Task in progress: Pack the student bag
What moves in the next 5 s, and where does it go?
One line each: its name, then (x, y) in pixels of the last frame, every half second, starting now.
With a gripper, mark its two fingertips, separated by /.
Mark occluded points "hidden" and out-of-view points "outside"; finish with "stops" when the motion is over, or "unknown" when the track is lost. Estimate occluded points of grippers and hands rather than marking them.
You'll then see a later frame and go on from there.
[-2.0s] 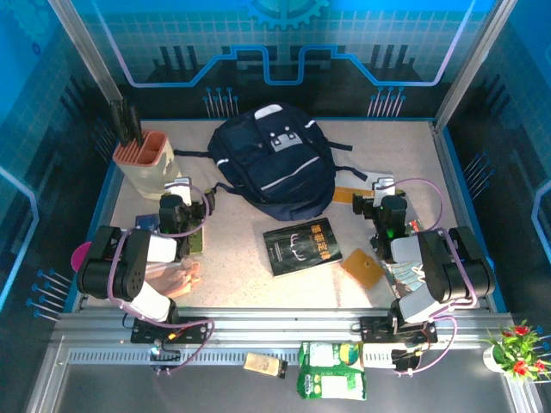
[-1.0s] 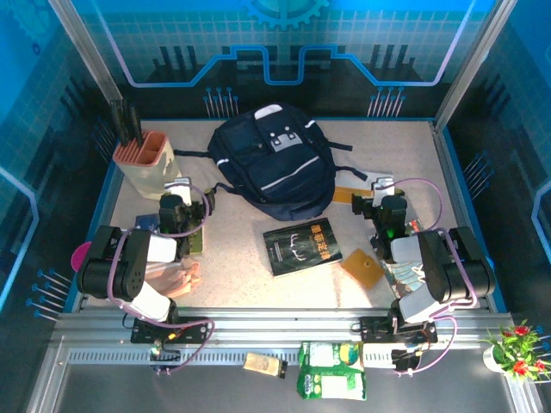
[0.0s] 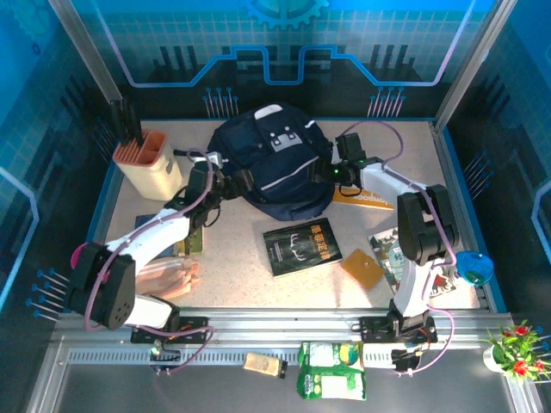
navy blue backpack: (275, 161) (267, 167) (260, 172) (260, 173) (261, 175) (282, 172) (272, 168) (268, 165) (270, 166) (272, 164) (273, 163)
robot's left gripper: (219, 183)/(246, 176) (225, 188)/(252, 179) (229, 188)/(254, 179) (236, 206)/(257, 194) (233, 222)/(253, 208) (228, 198)/(249, 187) (224, 181)/(246, 174) (280, 210)/(293, 211) (279, 201)/(287, 201) (274, 200)/(286, 200) (285, 205)/(293, 206)
robot's right gripper: (313, 174)/(333, 177) (286, 204)/(303, 207) (310, 166)/(327, 173) (304, 153)/(317, 158) (311, 164)/(311, 164) (322, 178)/(322, 178) (307, 178)/(307, 178) (303, 175)/(303, 175) (309, 184)/(309, 185) (307, 184)/(307, 185) (302, 182)/(302, 182)

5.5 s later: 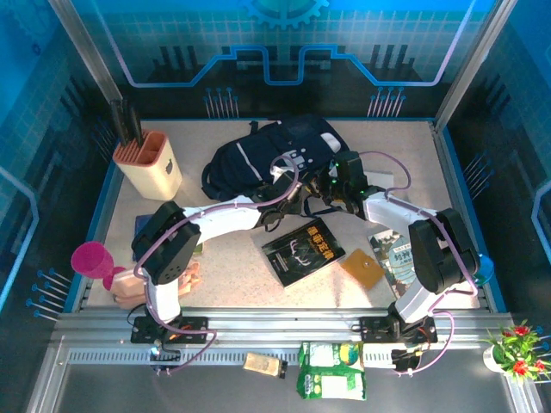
robot's left gripper: (287, 198)/(293, 198) (289, 196)/(292, 196) (282, 203)/(282, 203) (259, 210)/(261, 210) (262, 211)/(265, 211) (250, 212)/(250, 212) (259, 216)/(259, 216) (272, 217)/(272, 218) (268, 220)/(269, 220) (245, 216)/(246, 216) (261, 219)/(261, 219)
robot's right gripper: (302, 181)/(302, 181) (302, 181)/(302, 181) (304, 182)/(304, 182) (306, 185)/(306, 185) (306, 185)/(307, 185) (311, 182)/(311, 182) (317, 176)/(327, 186) (292, 197)/(304, 211) (291, 203)/(293, 206) (295, 199)/(296, 199) (301, 191)/(309, 196)

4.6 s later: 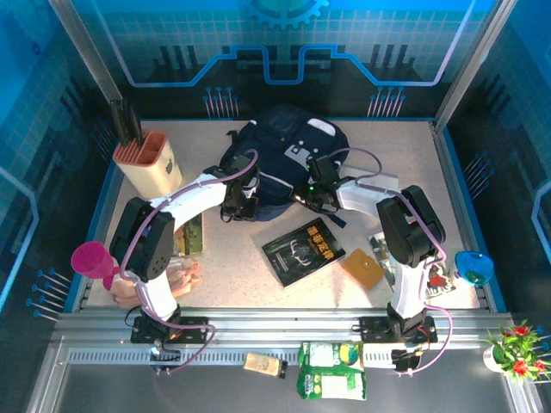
navy blue backpack: (282, 162) (283, 166) (285, 169) (284, 169) (277, 165) stops
robot's left gripper: (246, 216)/(247, 216) (266, 222)/(266, 222) (277, 223)/(277, 224) (275, 223)/(276, 223) (252, 218)/(253, 218) (282, 220)/(283, 220) (290, 220)/(291, 220) (291, 220)/(291, 220) (280, 222)/(280, 222) (253, 217)/(253, 217) (234, 206)/(235, 206)
robot's right gripper: (294, 196)/(295, 197) (306, 191)/(316, 198) (301, 204)/(311, 218) (295, 210)/(299, 216) (295, 203)/(297, 204) (314, 190)/(316, 192) (317, 190)/(330, 203) (301, 204)/(314, 218) (308, 208)/(313, 213) (315, 204)/(319, 207) (318, 200)/(322, 203)

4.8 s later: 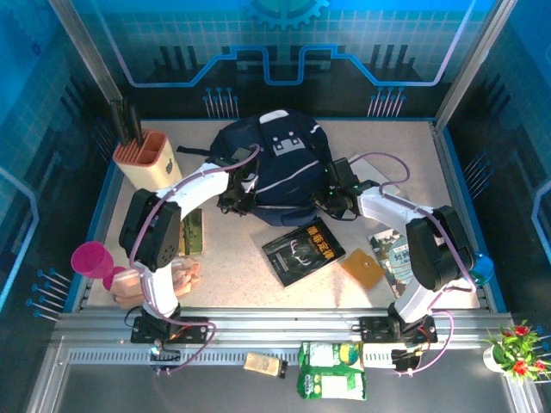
navy blue backpack: (274, 164) (274, 163) (265, 163) (254, 162) stops
black book with orange title: (303, 252) (303, 252) (303, 252) (303, 252) (303, 252) (309, 244) (314, 238) stops
robot's left gripper: (241, 212)/(242, 212) (228, 196)/(229, 196) (211, 186)/(228, 186) (223, 190)/(243, 187) (246, 192)/(270, 192) (257, 197)/(282, 198) (277, 216)/(300, 217) (293, 232)/(306, 231) (290, 232)/(305, 232) (282, 231)/(296, 231) (287, 236)/(301, 235)
robot's right gripper: (316, 201)/(320, 204) (317, 199)/(320, 202) (298, 199)/(302, 202) (287, 194)/(305, 201) (319, 241)/(338, 248) (322, 234)/(338, 242) (327, 207)/(339, 212) (328, 232)/(338, 237) (328, 231)/(337, 235) (335, 232)/(344, 235) (335, 232)/(343, 235)

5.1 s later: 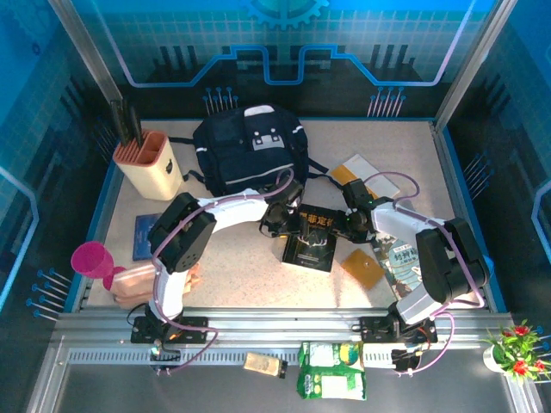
black book with orange title: (313, 237) (322, 238) (331, 232) (308, 206) (285, 180) (271, 168) (267, 159) (277, 158) (315, 154) (343, 159) (352, 167)
robot's left gripper: (288, 236)/(302, 235) (298, 238)/(308, 236) (314, 228)/(322, 225) (316, 228)/(319, 227) (279, 180)/(281, 178) (262, 169)/(263, 166) (258, 162)/(258, 159) (255, 169)/(258, 160) (258, 169)/(280, 165) (264, 178)/(279, 186) (264, 181)/(275, 192)
robot's right gripper: (335, 232)/(343, 235) (339, 230)/(345, 233) (344, 229)/(349, 232) (342, 226)/(350, 232) (327, 194)/(341, 209) (286, 174)/(295, 196) (278, 172)/(281, 186) (285, 168)/(286, 171) (329, 162)/(331, 164) (360, 171)/(363, 173) (363, 179)/(365, 181)

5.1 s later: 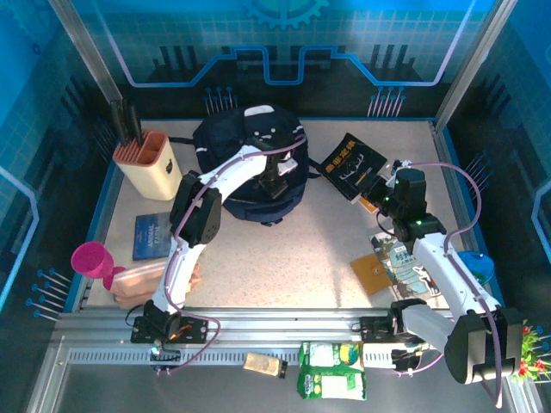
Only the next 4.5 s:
navy blue backpack: (252, 162) (252, 162) (256, 163) (261, 165) (268, 169) (269, 170) (265, 170) (251, 171) stops
black book with orange title: (352, 168) (355, 170) (362, 179) (322, 176) (293, 161) hidden hidden hidden hidden hidden
robot's left gripper: (263, 181)/(274, 193) (270, 184)/(270, 184) (271, 158)/(272, 159) (277, 141)/(278, 141) (281, 139)/(281, 140) (282, 140)/(282, 140) (275, 140)/(276, 140) (263, 171)/(271, 173) (251, 177)/(277, 178) (251, 177)/(278, 178)
robot's right gripper: (363, 179)/(365, 181) (365, 182)/(367, 184) (372, 190)/(374, 192) (338, 185)/(340, 188) (306, 164)/(308, 166) (282, 165)/(285, 167) (276, 173)/(286, 187) (319, 184)/(338, 199) (351, 173)/(375, 188) (341, 171)/(365, 183)

